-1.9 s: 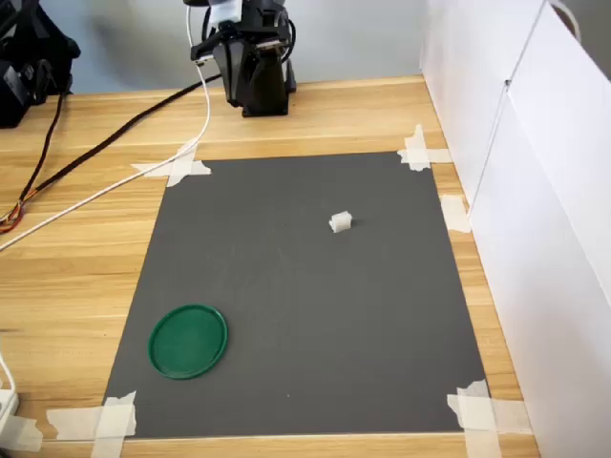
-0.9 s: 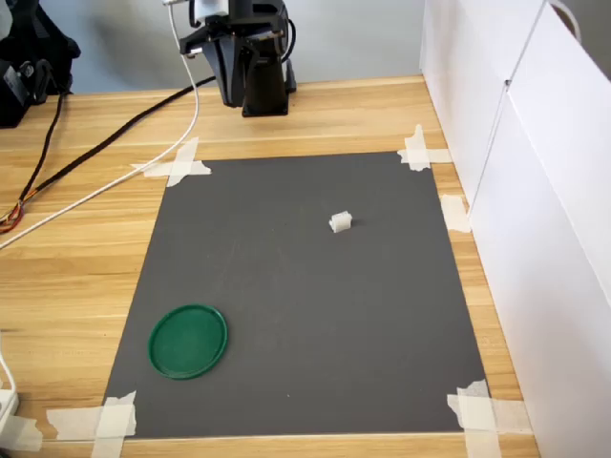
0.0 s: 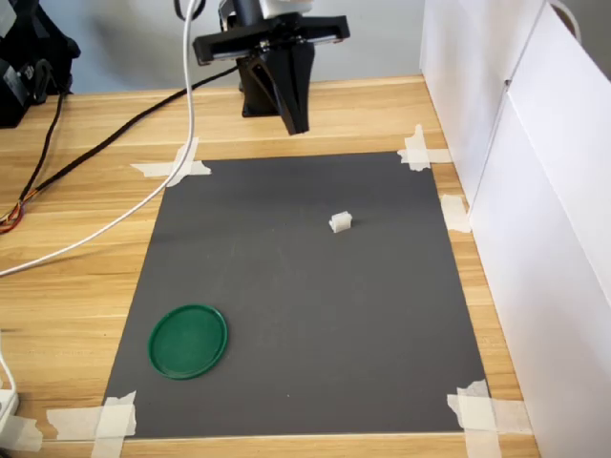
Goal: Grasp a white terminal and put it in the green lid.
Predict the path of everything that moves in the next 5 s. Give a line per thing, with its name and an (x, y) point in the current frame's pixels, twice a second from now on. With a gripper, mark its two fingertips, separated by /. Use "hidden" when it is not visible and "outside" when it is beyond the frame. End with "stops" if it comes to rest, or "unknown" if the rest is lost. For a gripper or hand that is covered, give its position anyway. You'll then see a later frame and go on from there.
white terminal: (341, 221) (341, 221) (341, 221) (341, 221) hidden hidden hidden (319, 222) (250, 226) (184, 266) (171, 304)
gripper: (309, 132)/(309, 132) (349, 133)/(349, 133) (341, 150)/(339, 157) (344, 153)/(337, 182) (348, 176)/(343, 209) (346, 197)/(344, 233) (345, 203)/(341, 238) (340, 215)/(339, 220) (262, 216)/(256, 222) (159, 259)/(149, 265) (171, 313)/(162, 318)

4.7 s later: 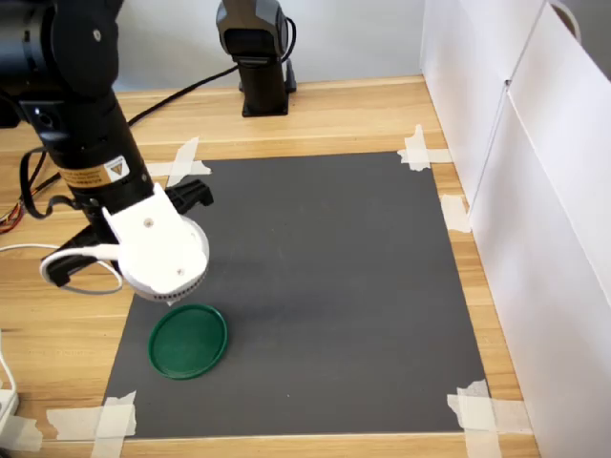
white terminal: (170, 291) (171, 313) (172, 334) (169, 346) (158, 344) (158, 344) (158, 344) (159, 344) (159, 344) (164, 333) (183, 331)
gripper: (170, 282)/(161, 287) (181, 321)/(173, 327) (192, 323)/(176, 333) (193, 294)/(139, 324) (148, 272)/(103, 290) (122, 274)/(121, 274) (149, 293)/(115, 333) (171, 315)/(141, 362) (168, 329)/(149, 357) (172, 316)/(151, 344) (189, 314)/(168, 342)

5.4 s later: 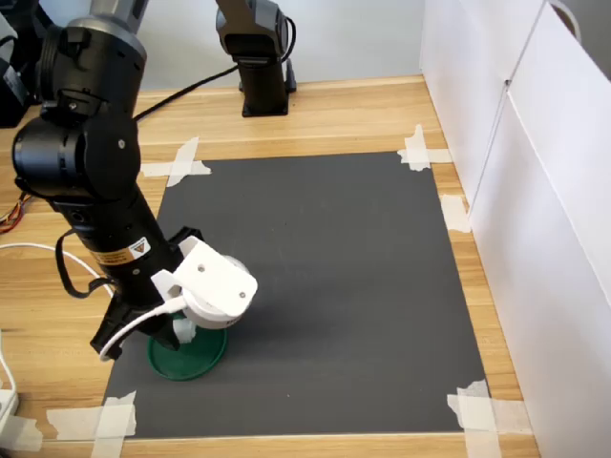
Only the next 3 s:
gripper: (191, 315)/(172, 343) (194, 310)/(170, 347) (176, 314)/(165, 321) (43, 173)/(43, 173) outside (181, 55)/(181, 55) (219, 103)/(219, 103)

